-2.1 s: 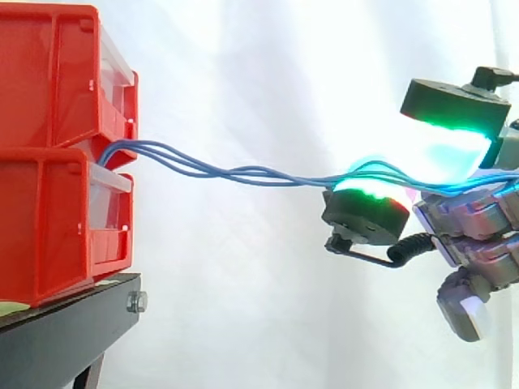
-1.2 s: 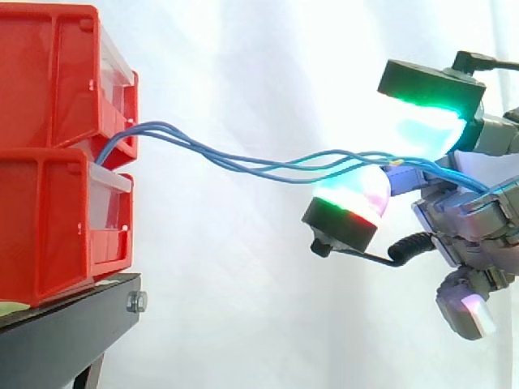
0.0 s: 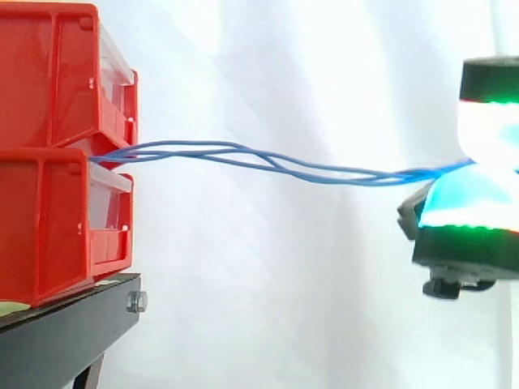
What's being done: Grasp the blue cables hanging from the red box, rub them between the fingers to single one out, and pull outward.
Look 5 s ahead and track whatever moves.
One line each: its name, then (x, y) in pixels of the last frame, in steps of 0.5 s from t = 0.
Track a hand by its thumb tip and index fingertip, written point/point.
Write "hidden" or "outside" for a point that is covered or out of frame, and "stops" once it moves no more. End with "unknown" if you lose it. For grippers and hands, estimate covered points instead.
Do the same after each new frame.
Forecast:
blue cable bundle: (304, 170) (306, 129) (304, 144) (302, 166) (302, 179) (304, 178) (307, 158) (328, 137) (364, 114) (371, 107) (361, 120)
five-fingered robot hand: (491, 167)/(477, 165) (454, 79)/(428, 84) (429, 88)/(403, 102) (416, 123)/(392, 138) (417, 156)/(393, 170) (426, 169)/(397, 179) (438, 154)/(396, 148) (431, 127)/(389, 129) (412, 103)/(378, 118) (421, 115)/(383, 110) (435, 130)/(401, 125)

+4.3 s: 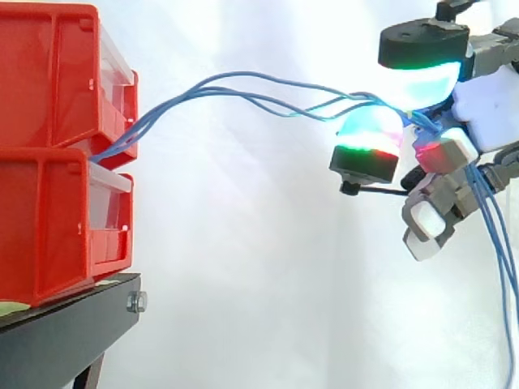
blue cable bundle: (375, 101) (365, 115) (355, 128) (349, 139) (353, 138) (312, 124) (312, 100) (312, 103) (314, 105) (312, 109) (308, 111)
five-fingered robot hand: (415, 109)/(375, 104) (430, 124)/(393, 119) (444, 138)/(411, 134) (460, 151)/(425, 144) (503, 166)/(423, 138) (466, 122)/(440, 121) (470, 105)/(425, 95) (476, 102)/(425, 92) (444, 92)/(430, 92) (445, 91)/(428, 94) (427, 83)/(430, 98)

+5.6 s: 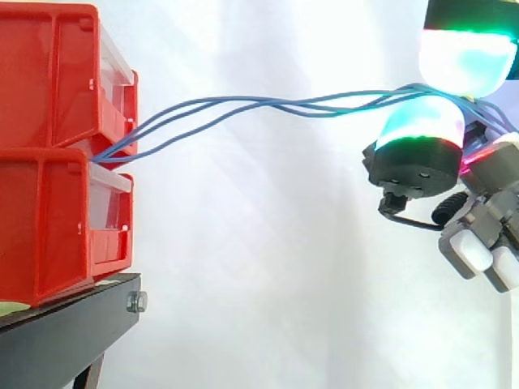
blue cable bundle: (308, 106) (415, 82) (412, 78) (387, 74) (318, 75) (389, 33) (345, 45) (362, 77) (378, 108) (384, 126) (336, 113)
five-fingered robot hand: (458, 96)/(431, 96) (447, 92)/(418, 88) (444, 87)/(416, 83) (445, 79)/(419, 77) (430, 67)/(417, 70) (410, 28)/(405, 33) (389, 28)/(404, 35) (394, 66)/(387, 75) (398, 103)/(369, 115) (405, 125)/(364, 132) (416, 116)/(383, 122)

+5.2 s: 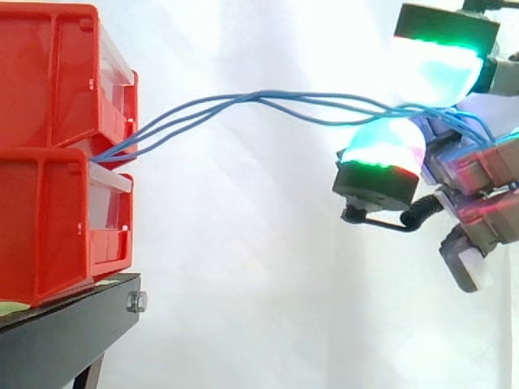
blue cable bundle: (304, 102) (369, 118) (362, 100) (355, 82) (346, 82) (344, 92) (362, 111) (371, 106) (374, 103) (371, 114) (356, 124)
five-fingered robot hand: (422, 106)/(395, 116) (414, 135)/(376, 122) (404, 123)/(362, 102) (394, 111)/(348, 82) (374, 94)/(339, 81) (366, 97)/(328, 85) (364, 105)/(329, 98) (376, 99)/(335, 92) (382, 97)/(345, 90) (372, 106)/(359, 101) (364, 114)/(371, 115)

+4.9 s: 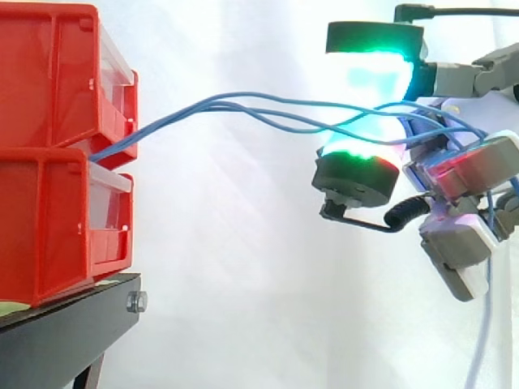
blue cable bundle: (369, 122) (313, 131) (301, 135) (300, 145) (298, 122) (293, 97) (276, 57) (328, 45) (388, 48) (371, 52) (380, 56)
five-fingered robot hand: (365, 113)/(371, 110) (362, 117)/(373, 131) (365, 118)/(374, 149) (372, 131)/(373, 165) (397, 107)/(384, 130) (413, 79)/(389, 92) (393, 36)/(373, 43) (405, 55)/(374, 48) (429, 68)/(378, 46) (405, 51)/(386, 54) (396, 58)/(388, 57)

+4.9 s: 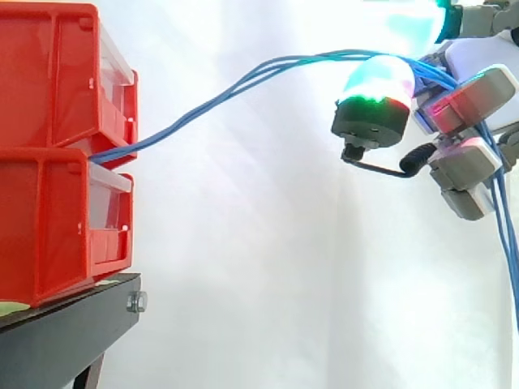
blue cable bundle: (378, 55) (390, 60) (383, 56) (383, 59) (373, 68) (370, 74) (367, 80) (383, 64) (396, 61) (402, 71) (398, 83)
five-fingered robot hand: (392, 57)/(388, 56) (415, 64)/(390, 61) (432, 78)/(387, 58) (413, 65)/(386, 60) (398, 65)/(382, 69) (407, 65)/(385, 75) (415, 65)/(387, 81) (404, 59)/(378, 61) (404, 62)/(377, 56) (396, 63)/(380, 68) (392, 80)/(385, 82)

